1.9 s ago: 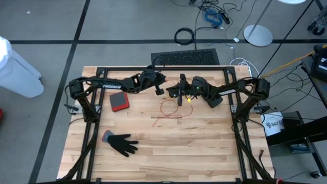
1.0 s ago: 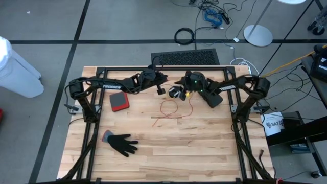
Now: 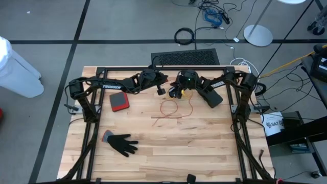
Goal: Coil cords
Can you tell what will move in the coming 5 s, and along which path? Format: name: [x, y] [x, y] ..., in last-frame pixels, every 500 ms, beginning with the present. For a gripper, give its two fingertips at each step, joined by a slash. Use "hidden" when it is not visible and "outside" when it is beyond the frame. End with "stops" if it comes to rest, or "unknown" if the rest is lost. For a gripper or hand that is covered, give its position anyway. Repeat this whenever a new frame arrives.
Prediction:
thin red cord: [175, 104] [175, 104] [174, 103] [174, 102] [173, 101] [173, 99] [173, 97] [172, 94] [171, 90] [176, 84] [182, 76]
robot's left gripper: [167, 76]/[167, 76] [167, 79]/[167, 79] [163, 78]/[163, 78] [166, 72]/[166, 72] [171, 67]/[171, 67] [171, 64]/[171, 64] [172, 58]/[172, 58] [167, 55]/[167, 55] [151, 49]/[151, 49] [145, 49]/[145, 49] [146, 50]/[146, 50]
robot's right gripper: [170, 84]/[170, 84] [173, 79]/[173, 79] [170, 80]/[170, 80] [163, 83]/[163, 83] [161, 81]/[161, 81] [162, 77]/[162, 77] [166, 73]/[166, 73] [167, 73]/[167, 73] [174, 71]/[174, 71] [189, 65]/[189, 65] [219, 60]/[219, 60]

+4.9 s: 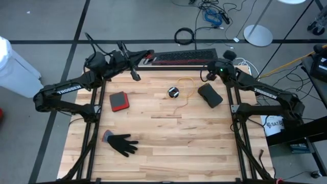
thin red cord: [181, 75] [184, 79] [182, 87] [179, 94] stops
robot's left gripper: [146, 50]/[146, 50] [149, 53]/[149, 53] [158, 59]/[158, 59] [164, 67]/[164, 67] [166, 70]/[166, 70] [169, 76]/[169, 76] [169, 77]/[169, 77] [170, 77]/[170, 77] [170, 78]/[170, 78] [167, 82]/[167, 82] [159, 79]/[159, 79]
robot's right gripper: [214, 59]/[214, 59] [227, 65]/[227, 65] [216, 79]/[218, 76] [198, 97]/[199, 91] [181, 94]/[182, 89] [167, 95]/[167, 90] [163, 97]/[162, 92] [162, 96]/[162, 93] [161, 94]/[161, 94] [163, 88]/[163, 88] [164, 86]/[164, 86]

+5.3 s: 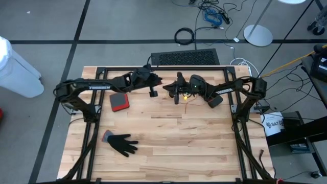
robot's left gripper: [162, 78]/[162, 78] [166, 76]/[166, 76] [168, 76]/[168, 76] [169, 77]/[169, 77] [169, 78]/[169, 78] [170, 79]/[170, 79] [171, 81]/[171, 81] [172, 77]/[172, 77] [167, 80]/[167, 80] [158, 77]/[158, 77] [162, 72]/[162, 72]
robot's right gripper: [163, 86]/[163, 86] [164, 90]/[164, 90] [164, 99]/[164, 96] [156, 103]/[156, 99] [156, 98]/[156, 98] [159, 87]/[159, 87] [161, 83]/[161, 83] [160, 80]/[160, 80] [163, 78]/[163, 78] [163, 79]/[163, 79] [160, 82]/[160, 82]

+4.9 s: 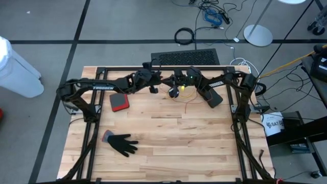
robot's left gripper: [160, 73]/[160, 73] [165, 69]/[165, 69] [168, 65]/[168, 65] [169, 69]/[169, 69] [163, 78]/[163, 78] [157, 74]/[157, 74] [163, 70]/[163, 70] [167, 68]/[167, 68] [168, 71]/[168, 71] [169, 68]/[169, 68] [167, 71]/[167, 71]

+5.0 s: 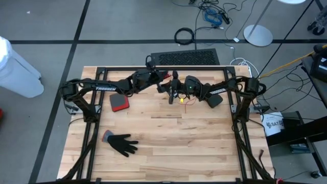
robot's right gripper: [158, 86]/[158, 86] [158, 86]/[158, 86] [157, 86]/[157, 86] [158, 84]/[158, 84] [158, 82]/[158, 82] [162, 83]/[163, 80] [163, 86]/[164, 84] [169, 90]/[170, 89] [174, 88]/[175, 87] [177, 88]/[177, 87] [177, 87]/[177, 87]

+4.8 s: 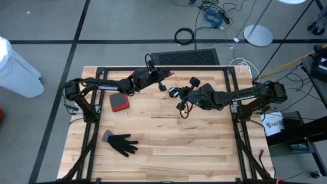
robot's left gripper: [169, 69]/[169, 69] [170, 71]/[170, 71] [172, 73]/[172, 73] [173, 73]/[173, 73] [174, 73]/[174, 73] [174, 72]/[174, 72] [174, 72]/[174, 72] [175, 75]/[175, 75] [174, 77]/[174, 77] [174, 78]/[174, 78] [174, 80]/[174, 80]
robot's right gripper: [177, 88]/[177, 88] [173, 87]/[173, 87] [169, 86]/[169, 86] [169, 85]/[169, 85] [165, 86]/[165, 86] [163, 85]/[163, 85] [161, 87]/[161, 87] [164, 89]/[164, 88] [174, 93]/[174, 92] [176, 92]/[177, 90] [181, 92]/[182, 90]

